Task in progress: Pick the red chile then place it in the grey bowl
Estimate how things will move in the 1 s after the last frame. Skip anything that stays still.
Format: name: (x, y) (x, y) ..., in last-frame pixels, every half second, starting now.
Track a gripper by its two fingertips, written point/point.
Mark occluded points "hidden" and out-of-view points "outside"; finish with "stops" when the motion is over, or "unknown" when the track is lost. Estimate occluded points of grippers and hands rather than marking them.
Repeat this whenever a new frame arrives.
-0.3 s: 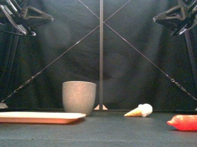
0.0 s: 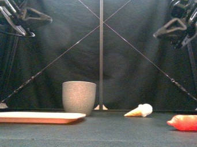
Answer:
right gripper: (154, 35)/(156, 36) (172, 61)/(171, 61) (196, 114)/(182, 113)

